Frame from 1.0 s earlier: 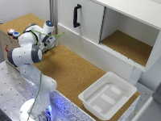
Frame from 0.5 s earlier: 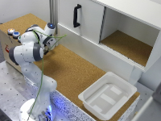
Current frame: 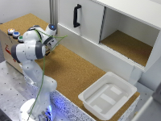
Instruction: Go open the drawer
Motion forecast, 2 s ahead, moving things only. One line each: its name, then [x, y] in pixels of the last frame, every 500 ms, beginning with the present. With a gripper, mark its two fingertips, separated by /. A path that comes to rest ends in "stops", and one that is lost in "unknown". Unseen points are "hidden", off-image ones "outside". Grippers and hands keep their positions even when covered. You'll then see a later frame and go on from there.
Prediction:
gripper: [49, 48]/[43, 42] [48, 47]/[44, 43] [47, 46]/[46, 44] [49, 47]/[47, 45] [52, 49]/[51, 48]

